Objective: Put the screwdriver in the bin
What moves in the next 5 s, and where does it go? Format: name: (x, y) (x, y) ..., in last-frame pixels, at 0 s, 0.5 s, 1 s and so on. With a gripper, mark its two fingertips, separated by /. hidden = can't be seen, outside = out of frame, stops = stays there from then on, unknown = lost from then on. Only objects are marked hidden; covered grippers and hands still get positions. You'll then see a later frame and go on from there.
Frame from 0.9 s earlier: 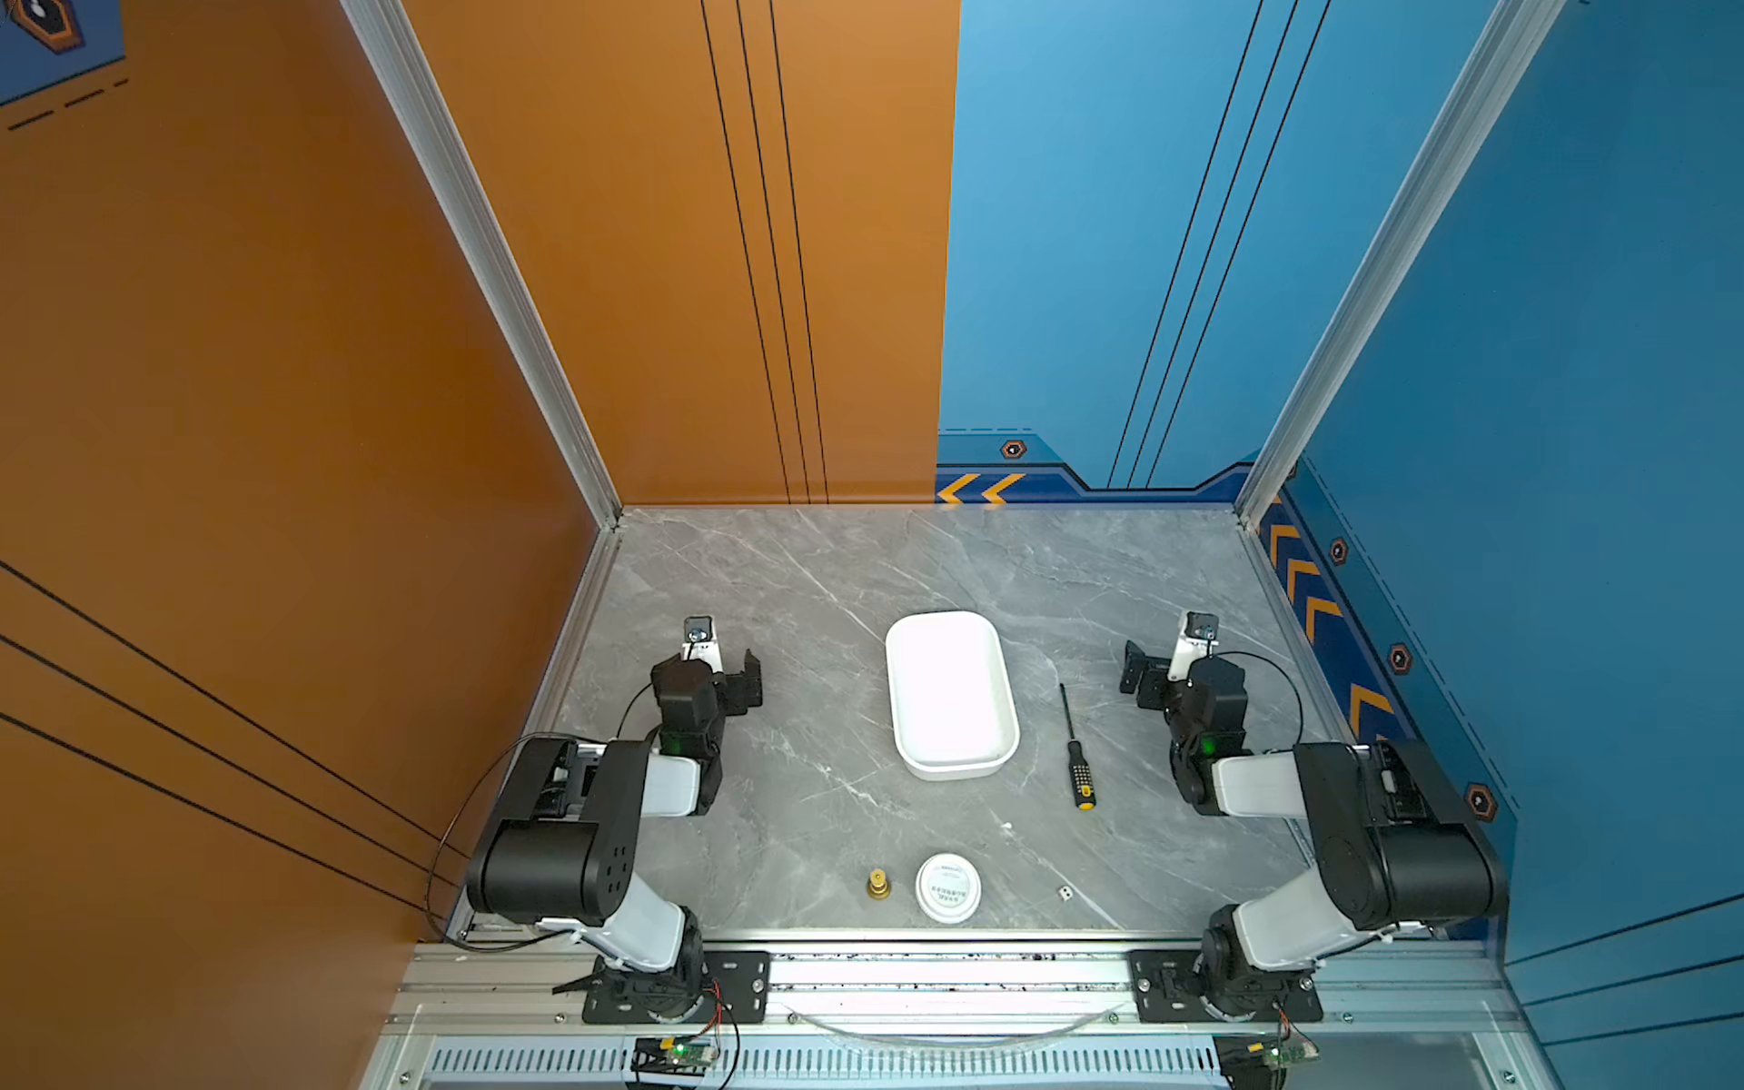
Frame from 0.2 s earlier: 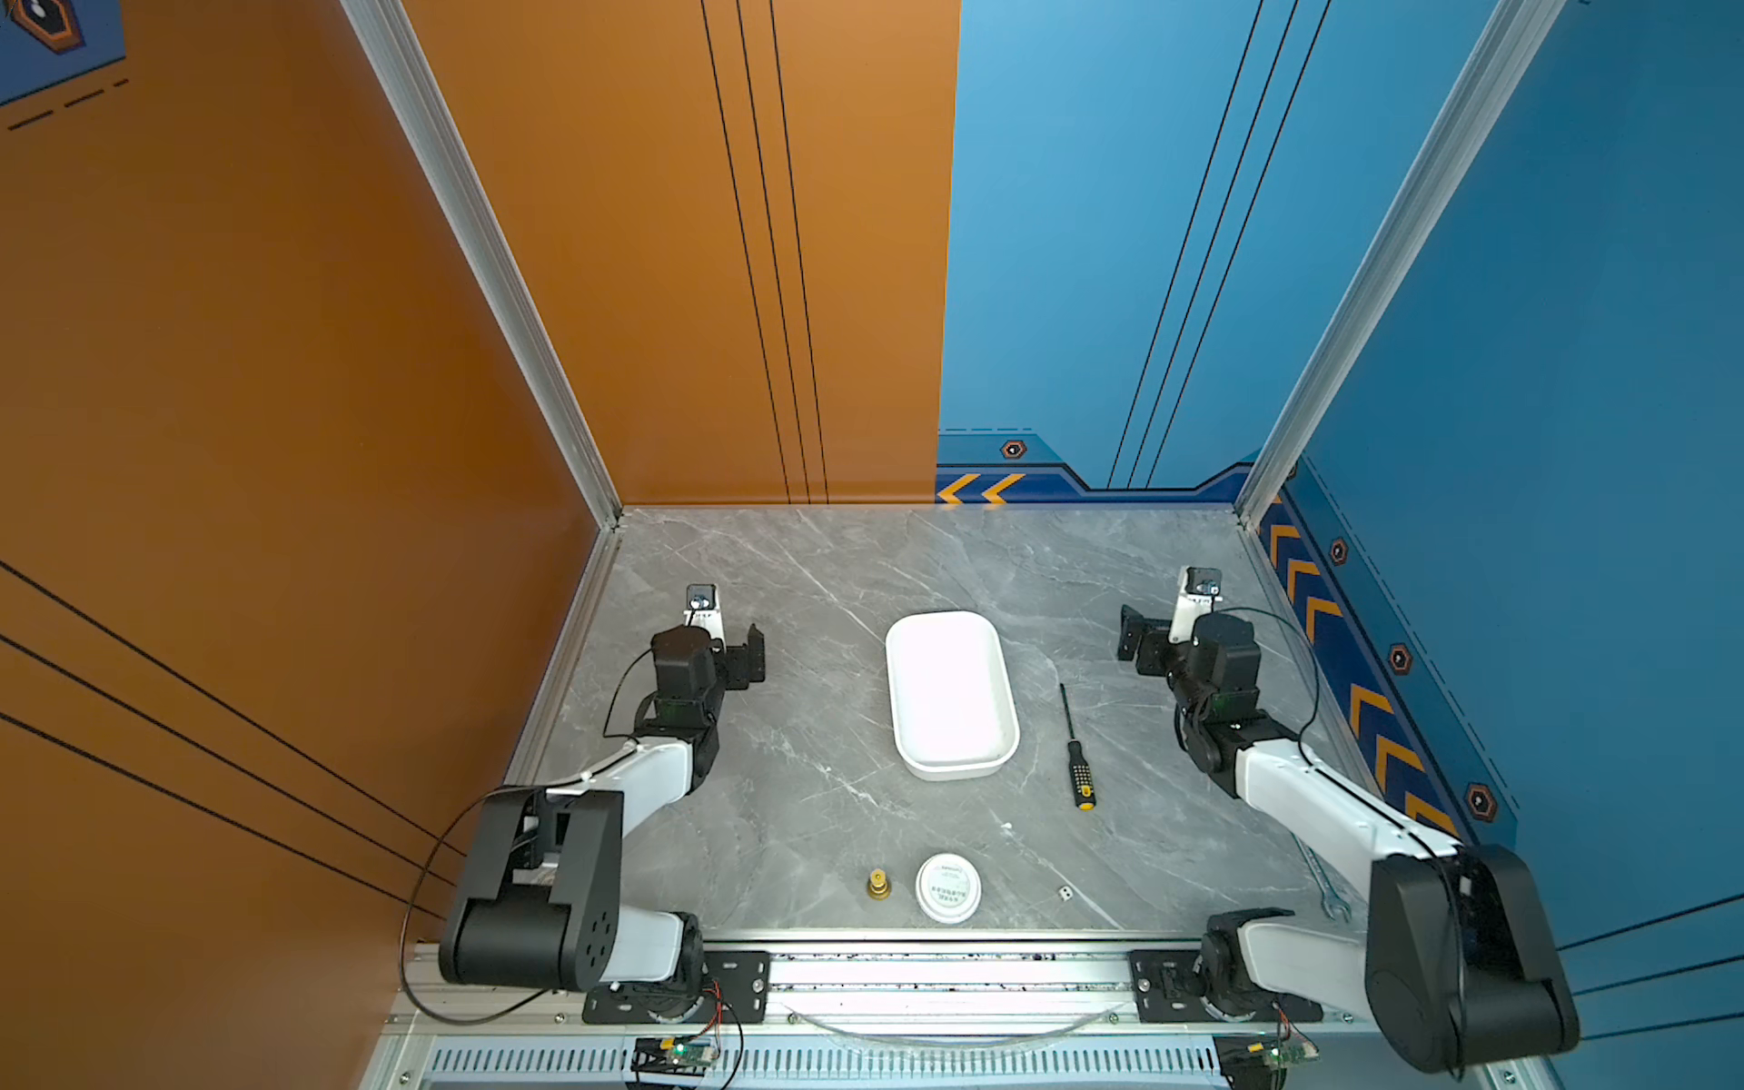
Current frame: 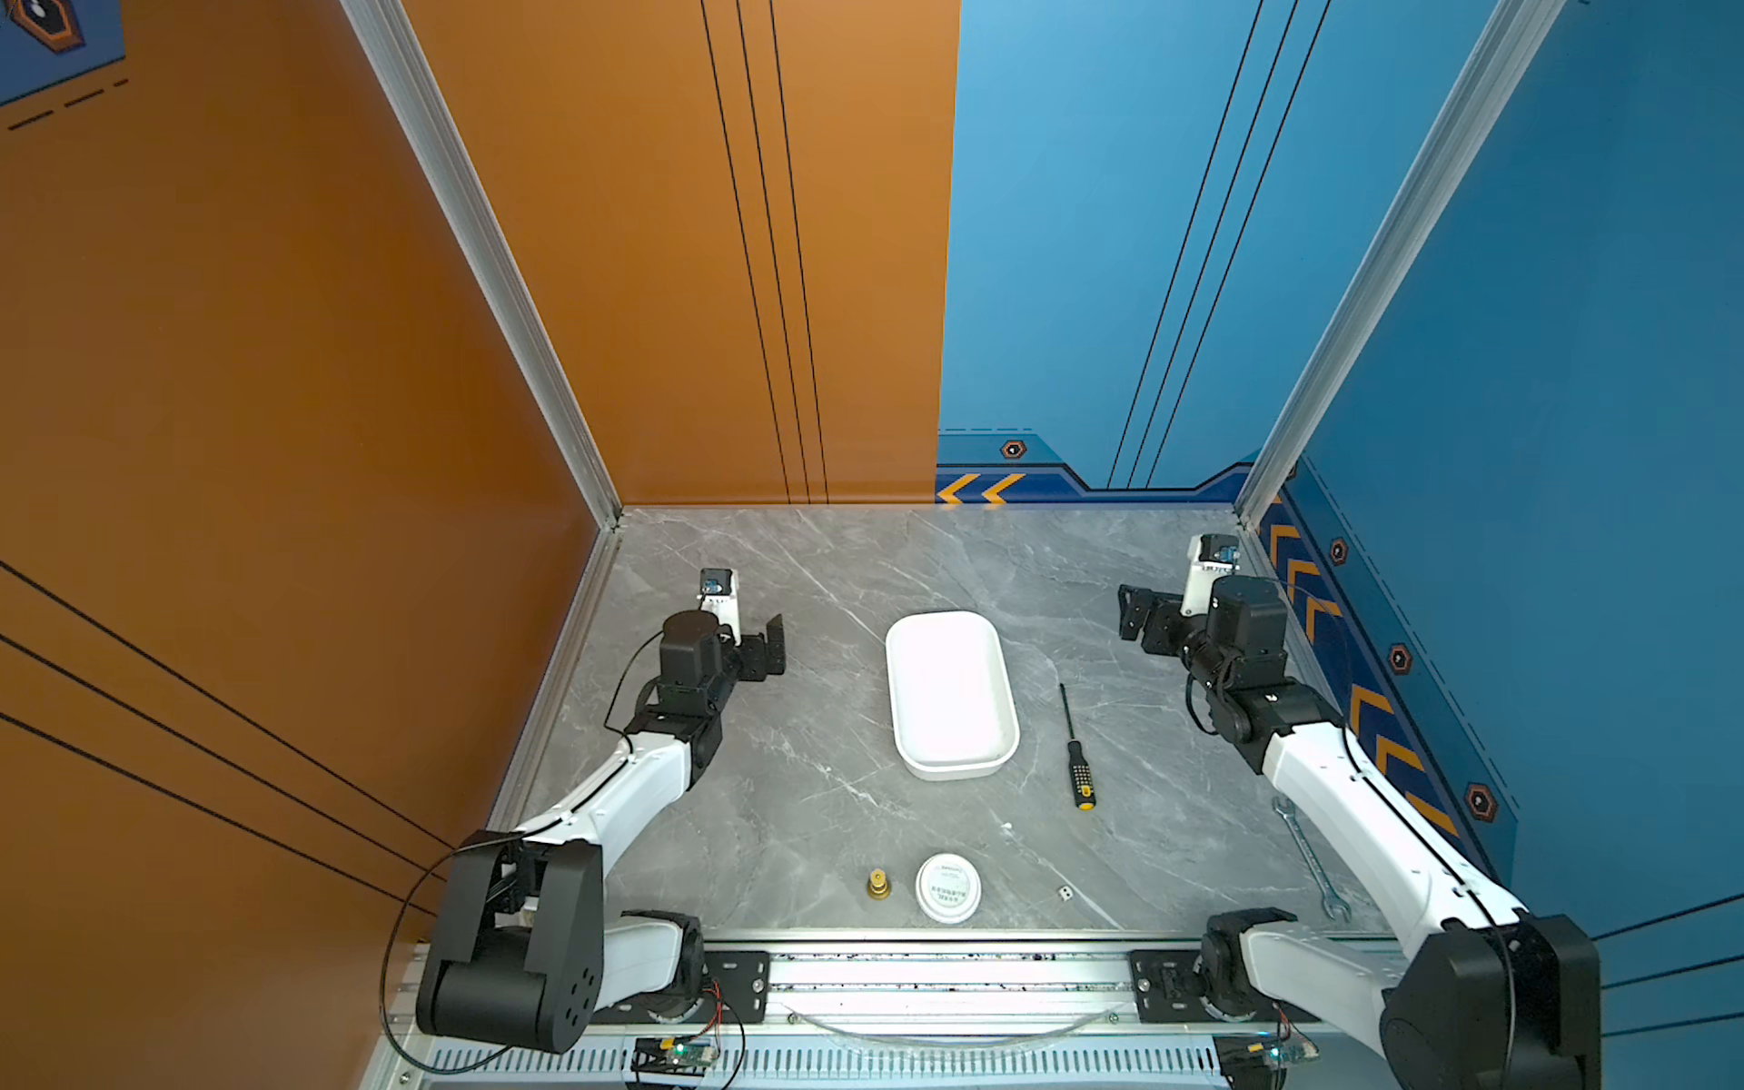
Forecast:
black and yellow screwdriver: (1076, 752) (1076, 752) (1076, 752) (1076, 752) (1073, 712) (1069, 673) (1006, 659) (973, 684) (970, 700) stops
left gripper: (782, 629)/(779, 616) (858, 670)/(837, 654) (858, 703)/(837, 679) (858, 708)/(837, 681) stops
right gripper: (1120, 602)/(1123, 586) (1060, 722)/(1076, 700) (1049, 777)/(1079, 768) (1065, 777)/(1085, 771) (1063, 738)/(1082, 733) (1060, 700)/(1080, 694) (1003, 689)/(1025, 681) (973, 708)/(992, 700) (967, 722)/(989, 717) (956, 725)/(978, 719) (953, 727)/(974, 723)

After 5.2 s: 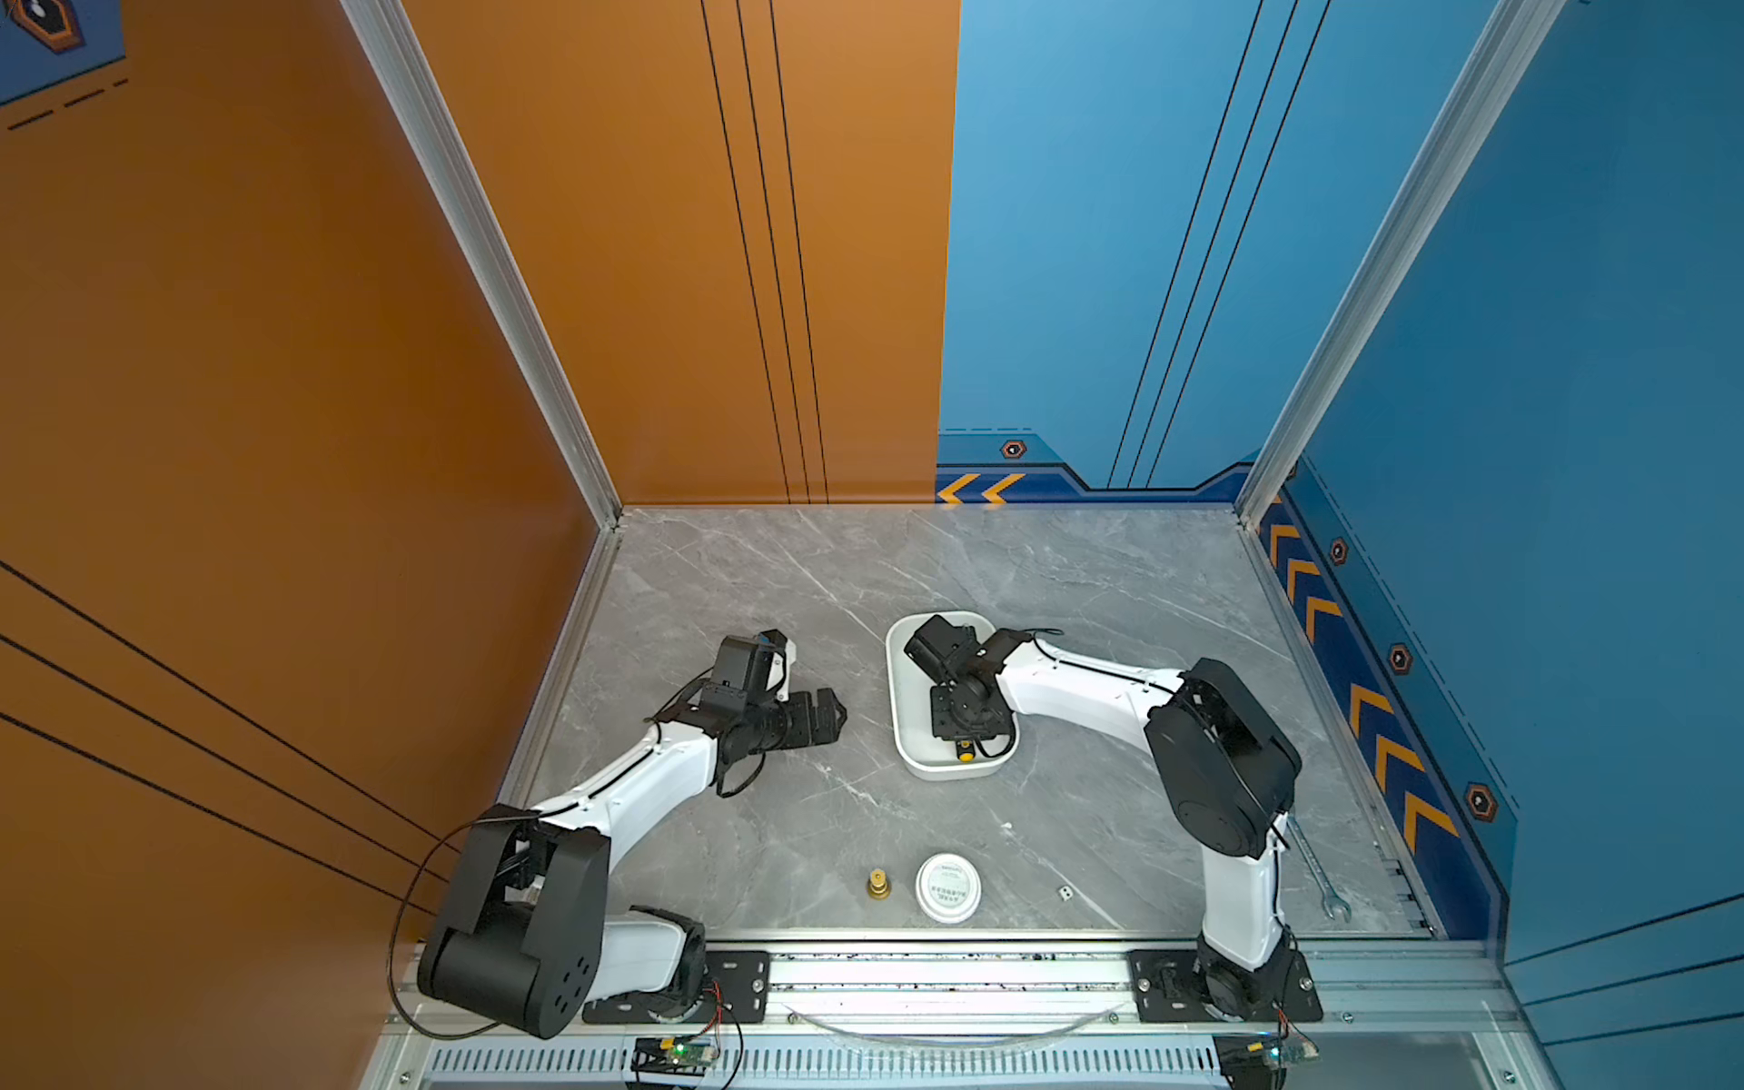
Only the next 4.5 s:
left gripper: (847, 714)/(831, 689) (847, 714)/(831, 689) (843, 711)/(829, 688) (830, 698)/(819, 681) (813, 680)/(803, 669) (793, 673)/(788, 659) (774, 657)/(771, 640) (769, 661)/(767, 647) stops
right gripper: (951, 728)/(973, 725) (948, 728)/(976, 725) (940, 718)/(977, 715) (985, 692)/(1011, 682) (1089, 675)/(1095, 651) (1109, 700)/(1109, 678) (1131, 670)/(1131, 651) stops

